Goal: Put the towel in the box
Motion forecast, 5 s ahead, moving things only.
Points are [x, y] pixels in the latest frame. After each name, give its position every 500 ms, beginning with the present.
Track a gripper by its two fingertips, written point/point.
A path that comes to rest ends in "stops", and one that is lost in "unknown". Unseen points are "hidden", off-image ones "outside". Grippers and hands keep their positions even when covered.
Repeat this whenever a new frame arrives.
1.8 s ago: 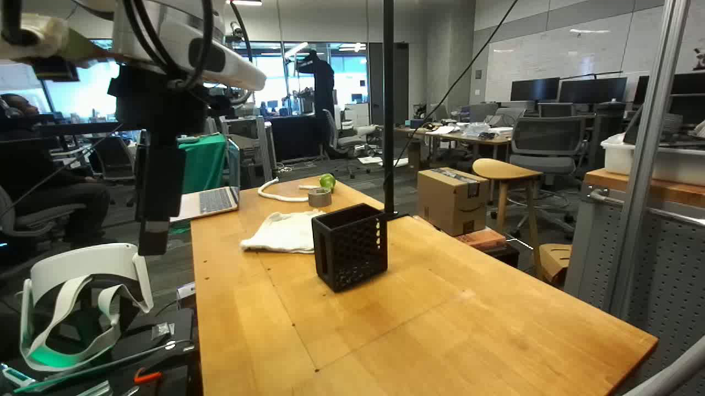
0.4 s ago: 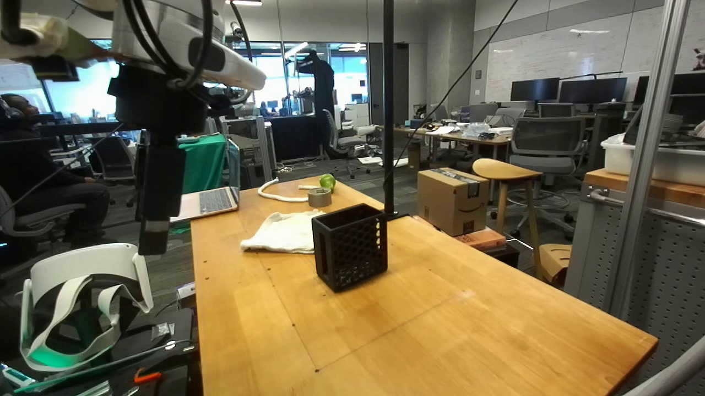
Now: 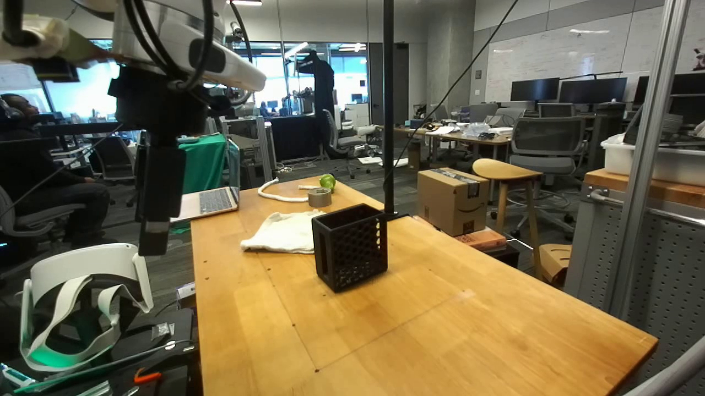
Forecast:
white towel: [286, 232] [286, 232] [286, 232] [286, 232] [286, 232] [288, 232] [293, 233] [296, 233] [299, 230] [304, 209] [314, 184]
gripper: [152, 254]/[146, 224] [224, 245]/[187, 230] [289, 219]/[246, 223] [305, 195]/[270, 206] [310, 201]/[282, 212] [319, 226]/[291, 233] [319, 234]/[301, 236] [313, 233]/[309, 234] [313, 222]/[308, 222] [308, 193]/[303, 195] [318, 161]/[312, 164]

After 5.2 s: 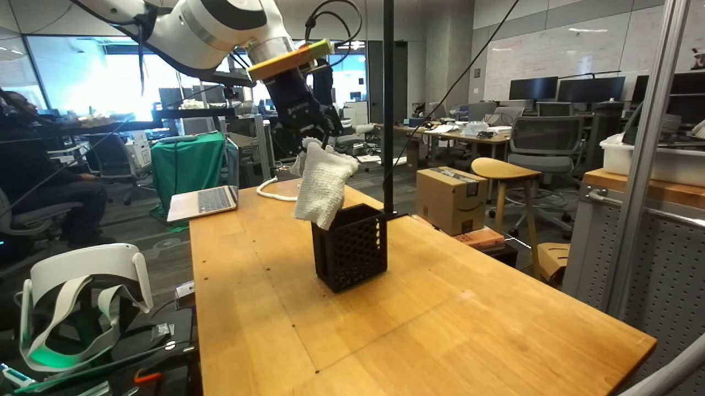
white towel: [323, 184] [341, 214] [336, 223] [338, 232] [338, 240] [338, 241] [323, 237] stops
black perforated box: [350, 246] [350, 246] [348, 246] [348, 246] [348, 246] [348, 247] [335, 249] [328, 250] stops
gripper: [327, 162]/[320, 165] [351, 190]/[344, 193] [340, 203]/[333, 205] [340, 217]/[333, 218] [334, 243]/[327, 243] [332, 247]/[325, 246] [335, 237]/[311, 235] [333, 201]/[292, 203] [320, 192]/[292, 194] [311, 195]/[305, 196] [319, 214]/[313, 215]

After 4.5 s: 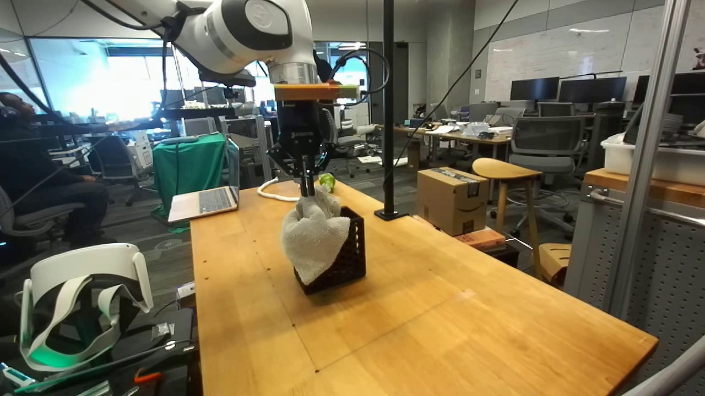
white towel: [315, 234] [318, 239] [321, 245] [325, 245] [328, 245] stops
gripper: [312, 196]/[306, 197] [320, 215]/[313, 216] [328, 236]/[321, 237] [337, 265]/[330, 265] [336, 259]/[330, 259] [326, 215]/[319, 217] [306, 209]/[298, 210] [292, 235]/[283, 236] [291, 259]/[283, 261] [300, 282]/[291, 284] [316, 280]/[307, 281]

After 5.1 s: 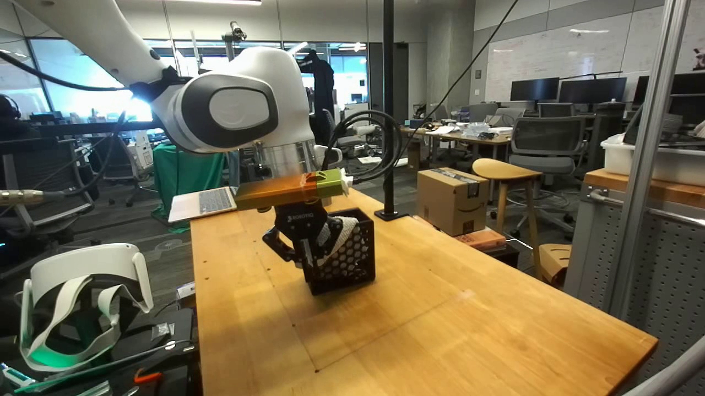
gripper: [318, 278]/[310, 280] [328, 265]/[320, 267] [324, 253]/[316, 255] [316, 245]/[308, 247] [310, 222]/[303, 225] [307, 206]/[299, 209] [303, 207]/[296, 211] [305, 214]/[298, 217] [317, 207]/[311, 210] [319, 208]/[312, 211] [322, 214]/[315, 216]

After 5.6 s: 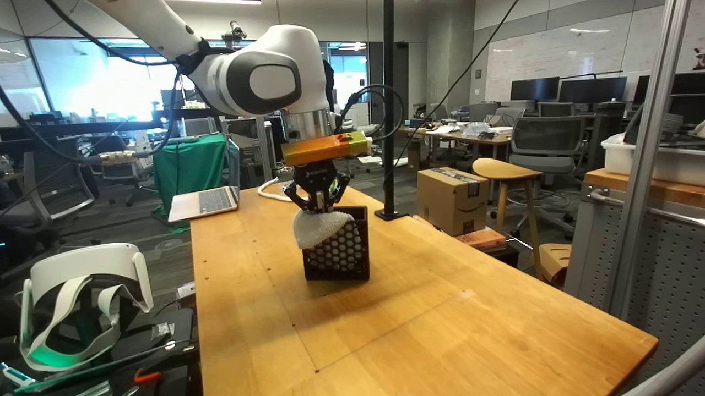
gripper: [327, 223]/[320, 225] [329, 244]/[322, 245] [330, 249]/[323, 249] [328, 238]/[321, 239] [324, 208]/[317, 209] [317, 178]/[309, 179] [312, 193]/[304, 195] [323, 212]/[315, 214] [330, 207]/[322, 209] [322, 207]/[315, 209] [315, 215]/[308, 217]

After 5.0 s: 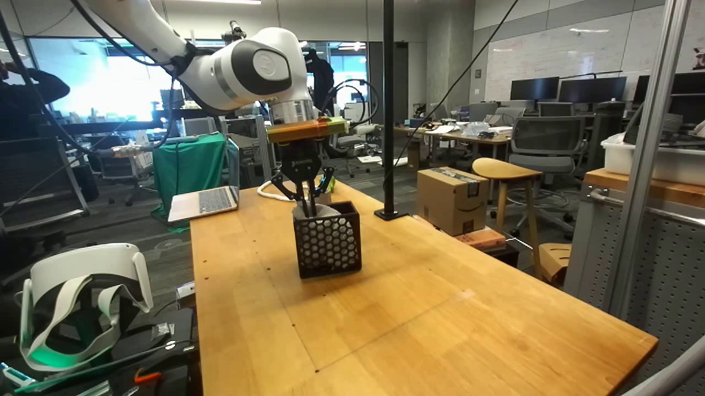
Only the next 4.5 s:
white towel: [324, 233] [325, 237] [331, 241] [346, 242] stops
black perforated box: [327, 239] [327, 239] [332, 239] [346, 239] stops
gripper: [315, 215]/[308, 217] [318, 225]/[311, 226] [329, 243]/[322, 243] [347, 244]/[341, 244] [346, 237]/[339, 238] [338, 207]/[331, 208] [331, 190]/[324, 192] [330, 205]/[323, 207] [334, 221]/[327, 223] [348, 231]/[341, 232]

